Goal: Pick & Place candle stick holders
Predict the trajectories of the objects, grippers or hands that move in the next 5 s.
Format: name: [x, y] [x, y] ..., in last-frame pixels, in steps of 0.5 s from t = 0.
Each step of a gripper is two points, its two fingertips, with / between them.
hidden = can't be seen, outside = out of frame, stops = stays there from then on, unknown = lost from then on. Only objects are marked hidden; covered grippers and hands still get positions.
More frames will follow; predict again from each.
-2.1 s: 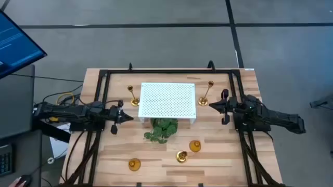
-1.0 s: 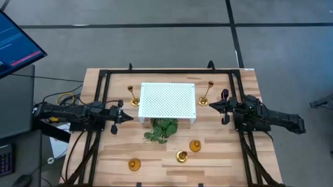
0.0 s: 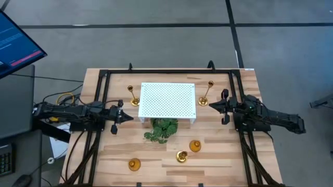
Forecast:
robot's left gripper: [134, 119]/[134, 119] [134, 119]/[134, 119] [134, 118]/[134, 119] [134, 118]/[134, 118] [133, 103]/[133, 103] [131, 99]/[132, 100] [131, 96]/[133, 100] [131, 93]/[134, 98] [132, 90]/[136, 94] [134, 92]/[135, 93] [134, 92]/[134, 93]

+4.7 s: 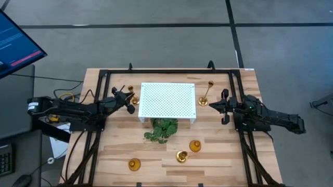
medium gold candlestick holder: [133, 96] [132, 95] [128, 82] [134, 72] [149, 83] stops
robot's left gripper: [134, 92]/[134, 93] [132, 91]/[133, 92] [129, 79]/[130, 79] [133, 68]/[134, 69] [149, 79]/[149, 79] [151, 77]/[151, 78] [150, 78]/[151, 78] [150, 78]/[151, 79] [147, 75]/[149, 77] [144, 83]/[146, 86] [148, 112]/[148, 112]

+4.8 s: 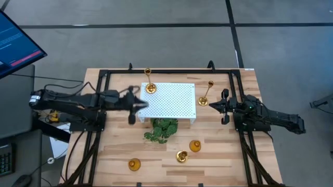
robot's left gripper: [148, 104]/[149, 106] [147, 110]/[147, 110] [146, 122]/[146, 122] [146, 126]/[146, 126] [147, 128]/[147, 128] [149, 128]/[149, 128] [150, 130]/[150, 131] [156, 140]/[156, 140] [156, 143]/[156, 143] [159, 134]/[159, 134] [154, 128]/[154, 129]
robot's right gripper: [209, 105]/[209, 105] [209, 101]/[209, 101] [209, 102]/[209, 102] [209, 102]/[209, 102] [209, 104]/[209, 104] [209, 102]/[209, 101] [207, 116]/[206, 113] [209, 120]/[208, 118] [208, 105]/[208, 103] [208, 99]/[210, 95] [206, 93]/[209, 90]

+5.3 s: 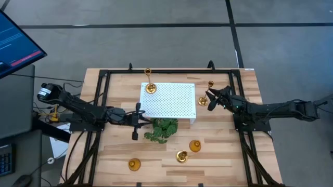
tall gold candlestick holder: [206, 95] [206, 94] [204, 92] [209, 79] [191, 77] [183, 78] [176, 79] [168, 80] stops
robot's right gripper: [205, 91]/[208, 89] [204, 89]/[205, 88] [202, 87]/[202, 87] [207, 74]/[207, 74] [187, 74]/[187, 74] [170, 76]/[170, 76] [165, 76]/[165, 76] [164, 77]/[164, 77] [165, 78]/[165, 77] [165, 78]/[165, 76] [168, 78]/[169, 73]

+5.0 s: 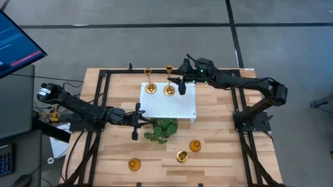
short gold candlestick holder: [182, 156] [182, 156] [182, 156] [182, 156] [182, 156] [182, 156] [182, 156] [182, 156] [182, 156] [186, 154] [190, 130]
robot's right gripper: [168, 78]/[169, 73] [185, 85]/[185, 79] [196, 115]/[195, 111] [200, 138]/[198, 135] [195, 144]/[195, 143] [195, 146]/[195, 145] [190, 152]/[188, 146] [183, 158]/[180, 150] [182, 158]/[181, 155] [183, 155]/[183, 155] [189, 126]/[189, 125]

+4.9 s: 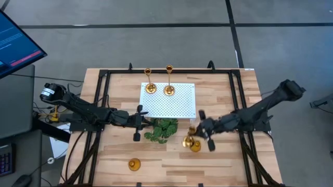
short gold candlestick holder: [189, 138] [190, 100] [188, 93] [186, 86] stops
robot's right gripper: [189, 134]/[189, 134] [191, 96]/[191, 96] [186, 79]/[186, 79] [183, 78]/[183, 78] [183, 80]/[183, 80] [184, 84]/[185, 82] [194, 86]/[195, 83] [202, 102]/[202, 101] [200, 115]/[200, 115] [201, 131]/[201, 131] [198, 148]/[198, 148]

